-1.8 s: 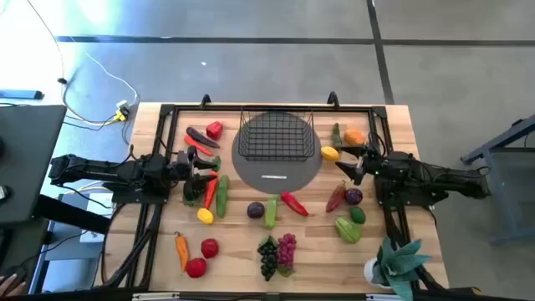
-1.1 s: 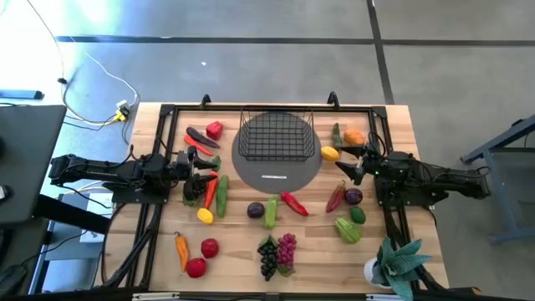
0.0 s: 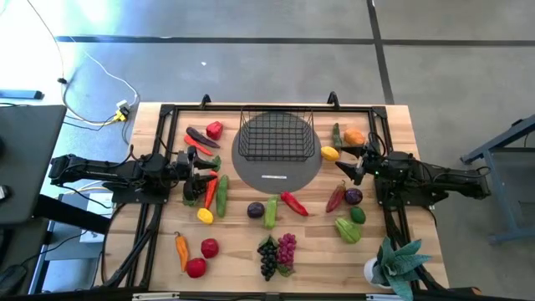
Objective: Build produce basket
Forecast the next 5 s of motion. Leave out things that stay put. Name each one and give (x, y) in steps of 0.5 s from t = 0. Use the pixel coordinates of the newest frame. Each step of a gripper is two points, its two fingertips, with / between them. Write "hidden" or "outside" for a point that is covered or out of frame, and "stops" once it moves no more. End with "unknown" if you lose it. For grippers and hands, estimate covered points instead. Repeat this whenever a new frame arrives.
robot's right gripper: (335, 162)/(340, 149) (335, 162)/(341, 148) (335, 162)/(341, 149) (335, 161)/(341, 148) (335, 160)/(340, 150) (336, 158)/(339, 153) (342, 146)/(343, 144) (352, 133)/(356, 131) (346, 134)/(360, 131) (337, 140)/(356, 133) (333, 146)/(351, 137)

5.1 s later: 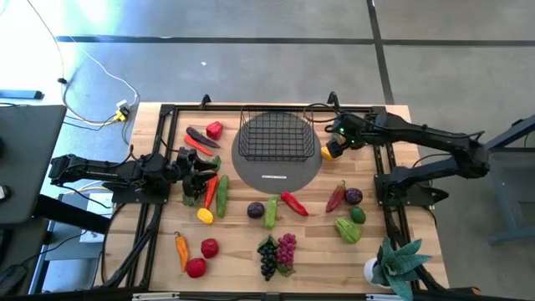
orange mango: hidden (354, 138) (354, 138) (354, 138) (354, 138) (354, 138) (354, 138) (354, 138) (355, 138) (355, 137) (344, 126)
robot's right gripper: (332, 147)/(350, 137) (330, 152)/(348, 142) (330, 144)/(350, 139) (326, 127)/(345, 128) (324, 133)/(343, 134) (334, 135)/(354, 133) (344, 136)/(363, 130) (347, 143)/(366, 136) (350, 143)/(363, 139) (354, 143)/(362, 139) (349, 135)/(359, 132)

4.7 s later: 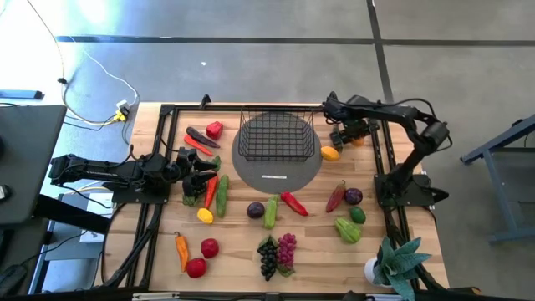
orange mango: (355, 136) (337, 118) (318, 100) (303, 116) (291, 132) (289, 134) (271, 132) (258, 134) (257, 140) stops
robot's left gripper: (218, 167)/(217, 174) (218, 167)/(218, 174) (218, 166)/(218, 173) (218, 166)/(218, 173) (218, 166)/(218, 173) (218, 166)/(218, 173) (218, 167)/(217, 175) (218, 169)/(216, 180) (218, 168)/(215, 178) (216, 169)/(213, 176) (196, 169)/(204, 176)
robot's right gripper: (352, 141)/(361, 138) (344, 125)/(353, 124) (313, 108)/(322, 107) (299, 125)/(307, 123) (287, 141)/(298, 138) (286, 142)/(298, 139) (284, 140)/(300, 138) (280, 139)/(297, 135) (274, 132)/(291, 126) (275, 131)/(291, 122) (279, 136)/(294, 126)

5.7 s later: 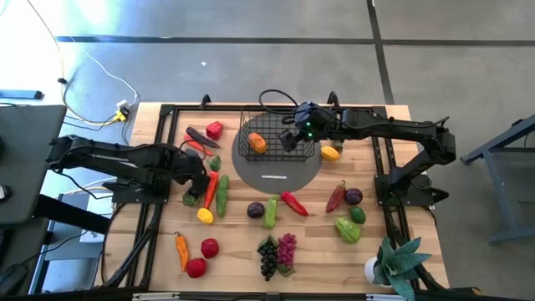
black grape bunch: (192, 187) (192, 187) (190, 187) (190, 186) (194, 182) (209, 168) (226, 147) (239, 134) (249, 131) (257, 134) (266, 146)
robot's left gripper: (191, 178)/(204, 184) (188, 181)/(202, 188) (188, 184)/(198, 190) (192, 186)/(194, 187) (196, 182)/(198, 183) (212, 165)/(213, 166) (226, 141)/(227, 142) (239, 130)/(240, 131) (251, 127)/(252, 128) (253, 125)/(256, 129) (252, 123)/(257, 131)
robot's right gripper: (279, 137)/(295, 126) (280, 137)/(295, 126) (280, 137)/(295, 126) (280, 137)/(295, 126) (280, 139)/(294, 128) (280, 141)/(295, 131) (277, 154)/(291, 143) (281, 173)/(296, 161) (286, 189)/(301, 176) (285, 205)/(300, 191) (288, 209)/(305, 197)

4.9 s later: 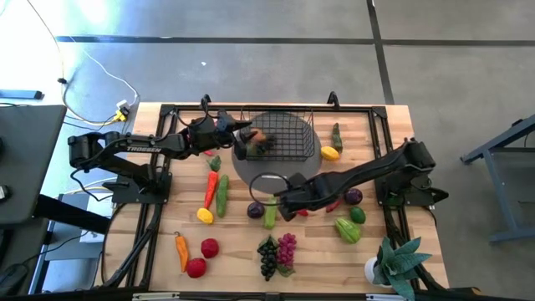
red chili pepper: (294, 204) (294, 204) hidden hidden hidden hidden (279, 178) hidden (283, 130) (289, 138) (296, 146)
robot's left gripper: (252, 123)/(257, 131) (255, 119)/(260, 128) (247, 112)/(253, 122) (234, 109)/(239, 120) (229, 114)/(234, 124) (221, 124)/(226, 134) (207, 125)/(213, 134) (205, 127)/(211, 136) (203, 126)/(211, 133) (202, 124)/(211, 129) (204, 122)/(214, 127)
robot's right gripper: (288, 207)/(305, 196) (290, 210)/(307, 198) (291, 214)/(307, 202) (291, 216)/(303, 208) (294, 214)/(296, 213) (288, 212)/(291, 211) (281, 182)/(284, 181) (281, 150)/(283, 148) (287, 135)/(290, 131) (288, 131)/(294, 123) (288, 131)/(295, 122)

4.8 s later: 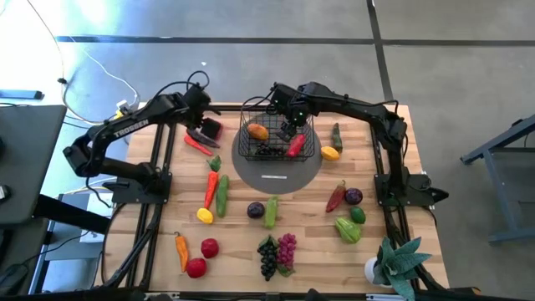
red bell pepper: (214, 130) (214, 130) (214, 130) (214, 130) (214, 130) (214, 130) (214, 129) (215, 124) (222, 107) (240, 113) (250, 121)
robot's left gripper: (200, 122)/(209, 127) (210, 117)/(219, 122) (208, 116)/(218, 121) (207, 113)/(220, 118) (206, 123)/(219, 127) (205, 128)/(218, 133) (207, 128)/(219, 133) (209, 125)/(218, 130) (214, 106)/(223, 111) (236, 114)/(243, 121) (246, 119)/(252, 128)
robot's right gripper: (288, 131)/(295, 122) (288, 131)/(295, 122) (286, 130)/(293, 121) (286, 130)/(293, 121) (285, 130)/(292, 120) (284, 129)/(291, 119) (284, 129)/(291, 119) (284, 129)/(291, 120) (286, 131)/(295, 123) (290, 136)/(300, 129) (297, 152)/(308, 145)

